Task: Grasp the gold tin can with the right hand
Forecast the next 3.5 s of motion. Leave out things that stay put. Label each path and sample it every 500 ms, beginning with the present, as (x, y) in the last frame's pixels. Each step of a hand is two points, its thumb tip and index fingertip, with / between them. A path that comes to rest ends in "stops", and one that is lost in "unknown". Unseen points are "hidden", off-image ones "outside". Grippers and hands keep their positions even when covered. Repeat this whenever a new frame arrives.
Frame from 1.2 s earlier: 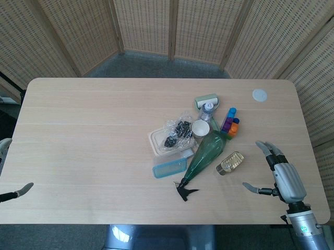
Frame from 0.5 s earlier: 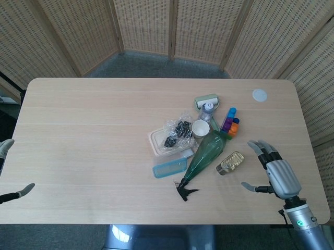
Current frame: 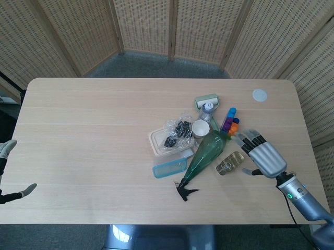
gold tin can: (230, 163) (230, 163) (230, 163) (230, 164) (233, 169) (238, 171) (239, 167) (238, 159)
right robot hand: (243, 170)/(231, 137) (242, 171)/(221, 147) (243, 171)/(220, 149) (243, 172)/(225, 153) (244, 175)/(230, 159) (247, 176)/(235, 162) (249, 174)/(239, 158) (250, 167)/(240, 148)

